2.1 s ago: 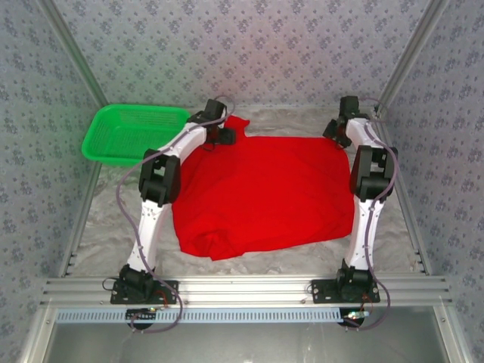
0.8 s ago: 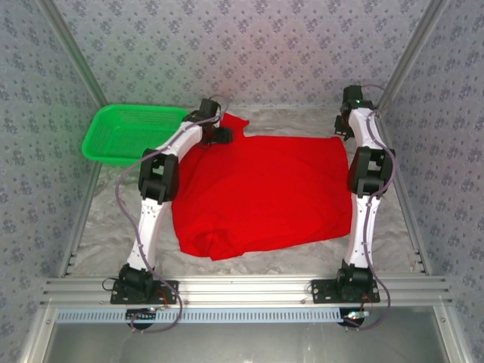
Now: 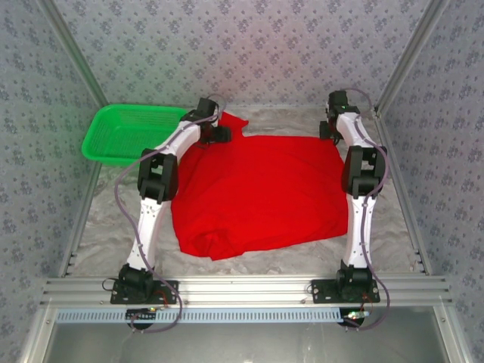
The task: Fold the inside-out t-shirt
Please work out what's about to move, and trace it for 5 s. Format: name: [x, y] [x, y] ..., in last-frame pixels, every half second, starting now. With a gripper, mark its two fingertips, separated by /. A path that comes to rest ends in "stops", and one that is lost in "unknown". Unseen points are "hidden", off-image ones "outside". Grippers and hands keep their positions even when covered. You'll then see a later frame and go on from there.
red t-shirt: [258, 188] [258, 188] [258, 188] [260, 187] [261, 186] [261, 185] [261, 185] [261, 183] [263, 175] [264, 167] [264, 166]
robot's left gripper: [212, 140]/[227, 139] [212, 140]/[227, 138] [212, 140]/[227, 139] [212, 140]/[226, 138] [212, 140]/[226, 137] [211, 139]/[225, 136] [215, 131]/[231, 127] [213, 148]/[231, 145] [214, 138]/[230, 135] [215, 123]/[231, 120] [227, 142]/[246, 143]
robot's right gripper: [326, 136]/[338, 135] [324, 134]/[335, 134] [324, 140]/[335, 139] [343, 141]/[348, 140] [348, 138]/[351, 138] [358, 134]/[364, 137] [324, 140]/[332, 142] [308, 142]/[315, 146] [314, 135]/[320, 139] [310, 125]/[317, 130] [309, 158]/[319, 162]

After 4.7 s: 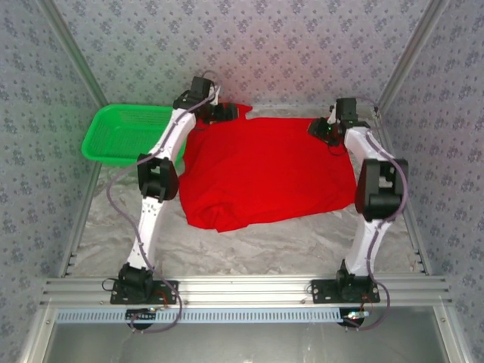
robot's left gripper: [219, 118]/[235, 115] [223, 173]/[242, 178] [227, 206]/[236, 211] [229, 206]/[231, 207] [224, 197]/[224, 197] [226, 193]/[226, 193] [227, 193]/[227, 193] [227, 193]/[227, 193] [224, 193]/[224, 193] [197, 179]/[197, 179] [197, 159]/[197, 159]
robot's right gripper: [311, 130]/[320, 136] [308, 173]/[319, 177] [306, 175]/[316, 179] [305, 176]/[316, 180] [324, 180]/[336, 186] [344, 186]/[355, 191] [344, 192]/[354, 196] [350, 194]/[351, 195] [353, 188]/[354, 189] [359, 191]/[360, 192] [358, 176]/[358, 177]

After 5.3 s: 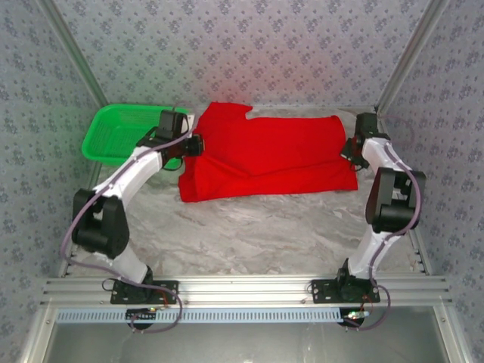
red t-shirt: [264, 154] [264, 153] [265, 151] [264, 150] [264, 150] [264, 150] [266, 152] [265, 175] [265, 181] stops
robot's left gripper: [201, 145]/[201, 145] [204, 129]/[204, 129] [204, 130]/[204, 130] [199, 127]/[199, 127] [201, 122]/[207, 121] [211, 143]/[221, 142] [199, 182]/[209, 181] [194, 215]/[204, 214] [196, 171]/[209, 169] [190, 187]/[203, 186] [190, 192]/[203, 190]
robot's right gripper: [352, 158]/[353, 158] [345, 150]/[346, 151] [348, 154]/[349, 154] [350, 148]/[350, 148] [343, 150]/[351, 152] [330, 162]/[341, 167] [336, 172]/[346, 177] [341, 203]/[351, 207] [265, 169]/[275, 168] [225, 179]/[232, 179] [218, 185]/[223, 184]

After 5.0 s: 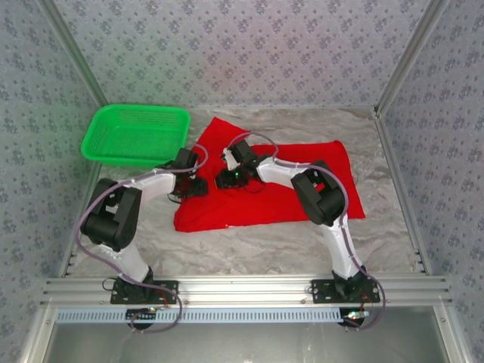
robot's left gripper: [190, 192]/[203, 190] [190, 191]/[203, 190] [190, 191]/[203, 189] [198, 154]/[213, 152] [211, 145]/[225, 144] [210, 165]/[223, 165] [209, 139]/[224, 139] [207, 132]/[221, 132] [208, 132]/[214, 131] [212, 132]/[212, 132] [212, 132]/[212, 132]
robot's right gripper: [218, 185]/[223, 184] [223, 182]/[223, 182] [229, 176]/[235, 175] [295, 146]/[307, 149] [317, 149]/[330, 152] [321, 171]/[334, 174] [326, 152]/[339, 155] [331, 148]/[344, 151] [331, 145]/[344, 148] [333, 148]/[344, 150] [337, 150]/[342, 151]

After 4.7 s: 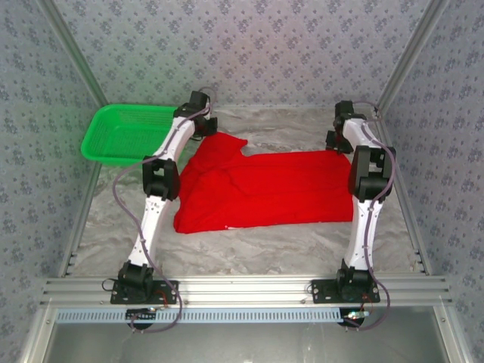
red t-shirt: [263, 188] [264, 186] [264, 185] [265, 182] [265, 180] [267, 176] [268, 180] [270, 187] [271, 191] stops
robot's left gripper: [212, 132]/[212, 132] [212, 132]/[212, 132] [212, 131]/[212, 131] [212, 130]/[212, 130] [213, 118]/[213, 118] [215, 104]/[215, 104] [221, 109]/[221, 109] [211, 151]/[211, 151] [206, 159]/[206, 159] [205, 180]/[205, 180] [209, 195]/[209, 195]
robot's right gripper: [333, 149]/[343, 151] [339, 149]/[341, 149] [343, 145]/[348, 146] [345, 144]/[346, 144] [343, 132]/[344, 133] [347, 131]/[347, 132] [350, 138]/[350, 138] [352, 159]/[352, 159] [356, 164]/[356, 164] [358, 172]/[359, 172] [357, 177]/[366, 180]

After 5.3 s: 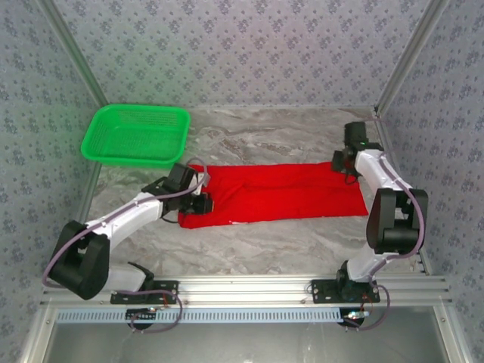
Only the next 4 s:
robot's left gripper: [211, 207]/[211, 207] [209, 203]/[220, 203] [220, 185]/[231, 186] [230, 185]/[230, 185] [254, 215]/[260, 217] [212, 191]/[222, 191] [181, 200]/[199, 195] [182, 201]/[200, 196] [190, 197]/[205, 195]
robot's right gripper: [337, 167]/[349, 169] [289, 164]/[301, 163] [290, 164]/[301, 162] [293, 164]/[305, 163] [307, 161]/[319, 161] [270, 175]/[280, 174] [234, 195]/[242, 193] [237, 199]/[243, 198] [237, 199]/[243, 198]

